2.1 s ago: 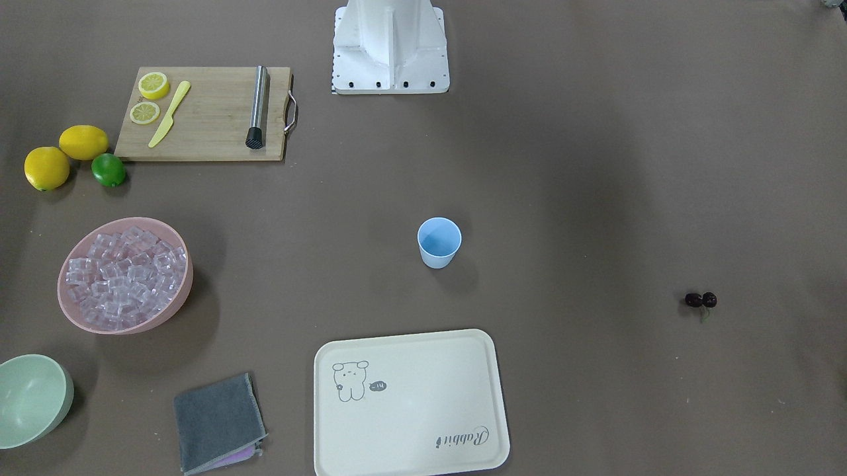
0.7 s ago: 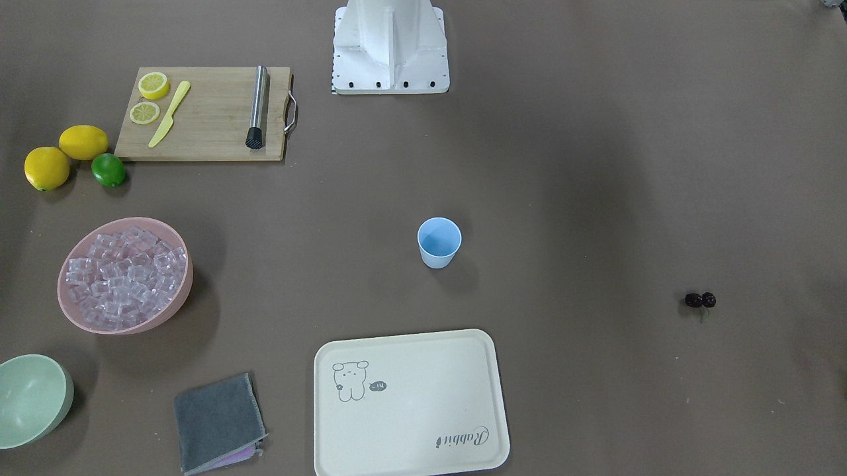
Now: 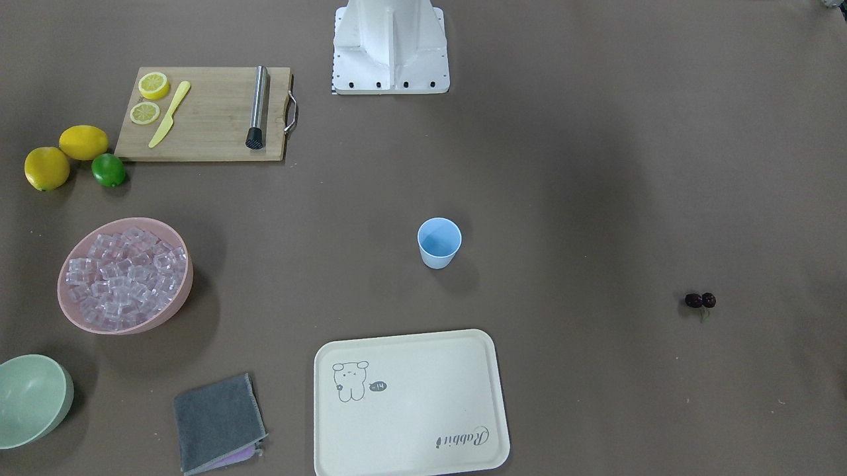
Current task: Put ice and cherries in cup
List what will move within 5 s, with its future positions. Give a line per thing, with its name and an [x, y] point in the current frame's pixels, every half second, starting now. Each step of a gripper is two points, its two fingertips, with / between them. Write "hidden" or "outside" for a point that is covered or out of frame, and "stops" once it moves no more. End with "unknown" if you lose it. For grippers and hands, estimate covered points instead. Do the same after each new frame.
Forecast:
clear ice cube: [136, 275] [136, 275] [136, 275] [137, 275] [137, 276] [138, 276] [138, 280] [140, 282] [142, 278] [143, 275] [229, 260]
robot's right gripper: outside [49, 241]/outside [116, 278]/[58, 297] [139, 283]/[84, 305] [153, 279]/[99, 299] [159, 278]/[105, 298] [155, 282]/[113, 297] [148, 285]/[121, 295] [138, 286]/[123, 291] [137, 277]/[123, 282] [224, 263]/[209, 267]

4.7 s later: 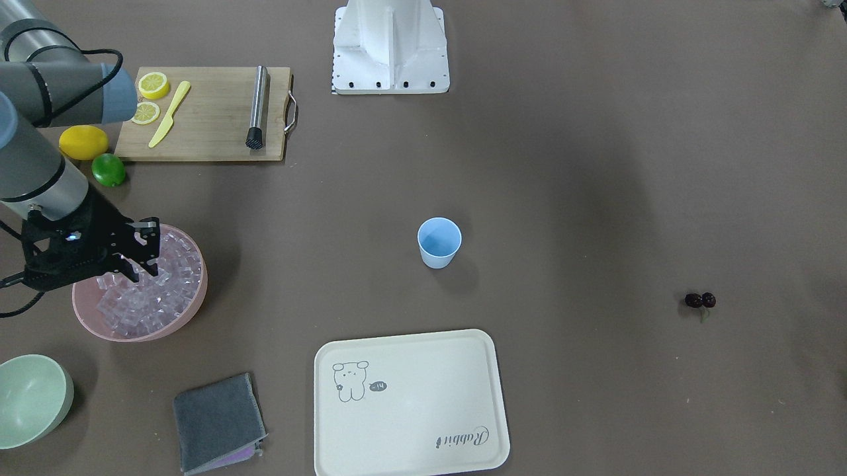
clear ice cube: [144, 274] [291, 250] [354, 241] [406, 233] [438, 232] [437, 241] [436, 249] stops
robot's right gripper: [156, 273]/[141, 278] [291, 253]/[276, 256] [406, 232]/[392, 235] [439, 239]/[426, 241] [447, 236]/[434, 239] [451, 234]/[417, 241] [300, 236]/[246, 252] [176, 240]/[121, 264] [166, 251]/[117, 277] [170, 268]/[126, 289] [174, 269]/[136, 287]

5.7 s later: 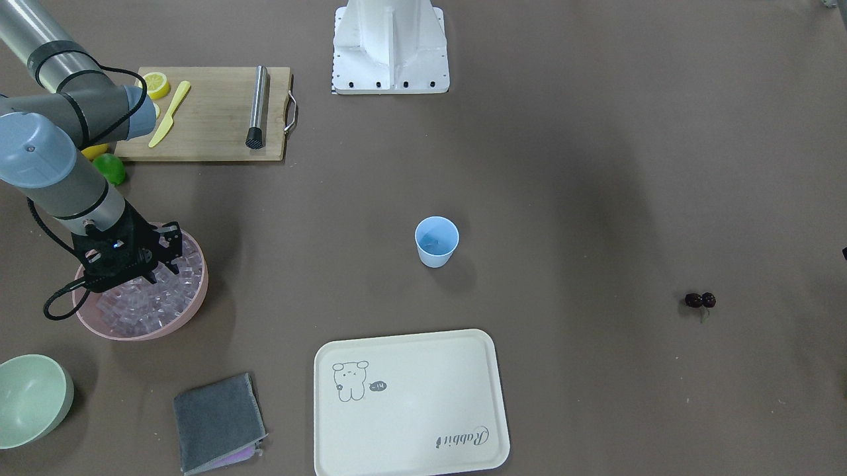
clear ice cube: [164, 274] [166, 268] [173, 262] [281, 250] [389, 238] [437, 233] [438, 238] [438, 250] stops
robot's right gripper: [178, 270]/[154, 281] [180, 268]/[162, 276] [189, 255]/[171, 264] [321, 243]/[302, 249] [434, 235]/[415, 238] [447, 232]/[430, 235] [450, 228]/[433, 231] [453, 226]/[428, 231] [417, 246]/[367, 256] [213, 288]/[157, 306] [116, 279]/[60, 303]

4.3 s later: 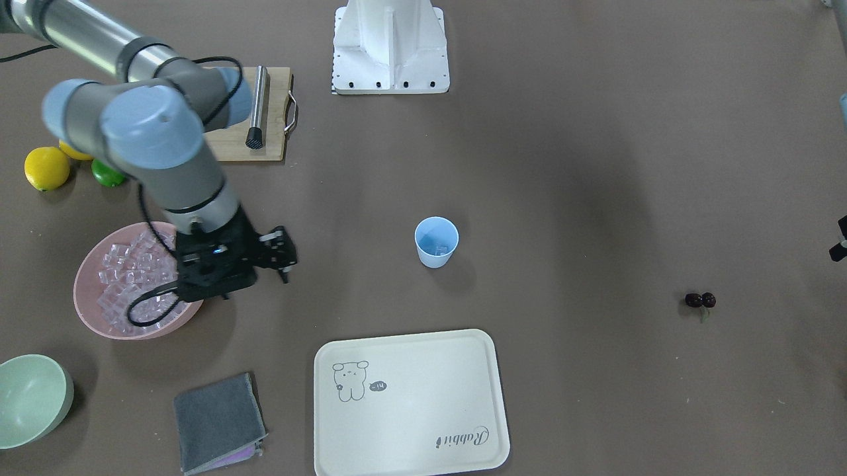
robot's right gripper: [305, 277]/[252, 292] [122, 284]/[65, 307] [154, 278]/[99, 302] [172, 283]/[118, 305] [180, 290]/[128, 313] [183, 298]/[132, 319] [185, 300]/[134, 322] [185, 303]/[137, 325] [182, 309]/[150, 323] [175, 313]/[160, 320] [174, 311]/[162, 316]

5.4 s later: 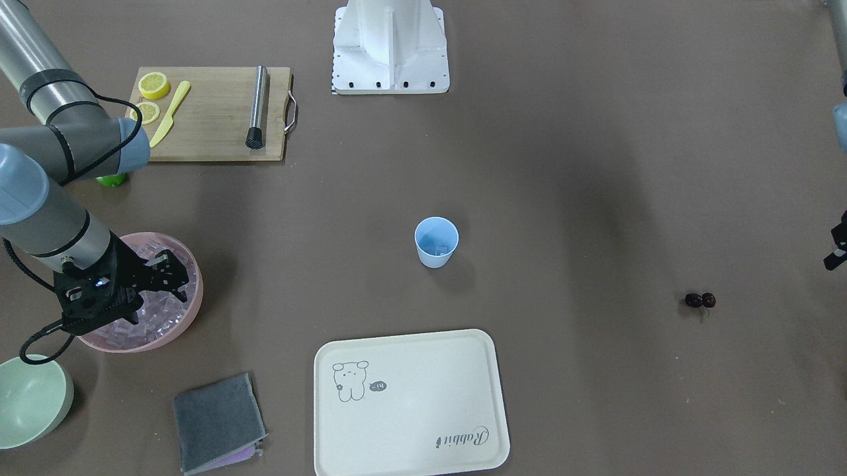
clear ice cube: [138, 307] [138, 307] [138, 307] [138, 307] [138, 307] [138, 307] [137, 307] [150, 303] [190, 290] [230, 277] [308, 259]
robot's left gripper: outside/[830, 267] outside/[828, 267] outside/[826, 267] outside/[823, 267] outside/[822, 266] outside/[816, 264] outside/[815, 264] outside/[815, 264] outside/[815, 264] outside/[805, 266] [839, 297]/[782, 272]
robot's right gripper: [183, 302]/[146, 320] [187, 294]/[134, 318] [177, 294]/[124, 318] [168, 291]/[116, 314] [165, 293]/[119, 312] [160, 295]/[124, 310] [152, 299]/[127, 309] [148, 302]/[132, 308] [146, 299]/[133, 305] [194, 278]/[180, 283] [328, 247]/[314, 251]

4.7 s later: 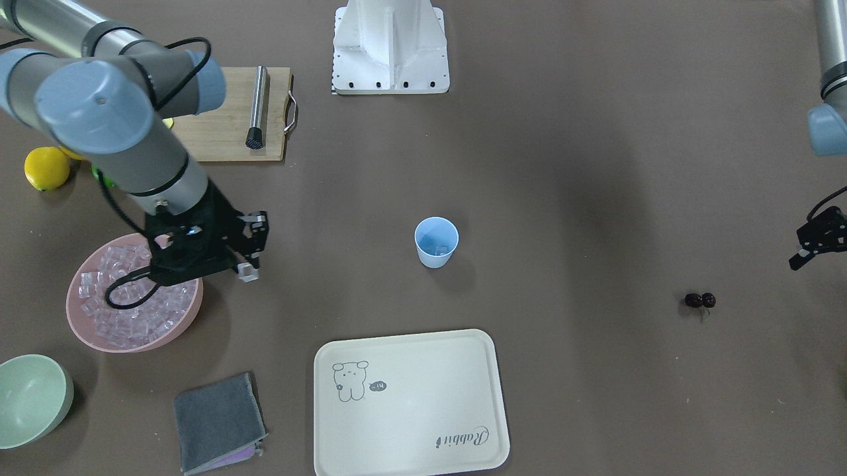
clear ice cube: [247, 271] [353, 250] [389, 241] [417, 233] [435, 230] [438, 234] [439, 239] stops
robot's left gripper: outside/[794, 267] [828, 301]/[772, 276] [796, 305]/[742, 278] [791, 304]/[738, 276] [791, 303]/[737, 275] [790, 303]/[737, 275] [777, 306]/[724, 278] [728, 305]/[680, 278] [732, 301]/[685, 277] [740, 314]/[691, 290] [742, 316]/[693, 294]
robot's right gripper: [252, 266]/[238, 270] [362, 242]/[349, 245] [416, 237]/[403, 240] [436, 233]/[424, 235] [443, 225]/[431, 228] [445, 234]/[431, 236] [456, 227]/[417, 236] [359, 245]/[306, 259] [171, 230]/[110, 253] [46, 192]/outside [4, 162]/outside

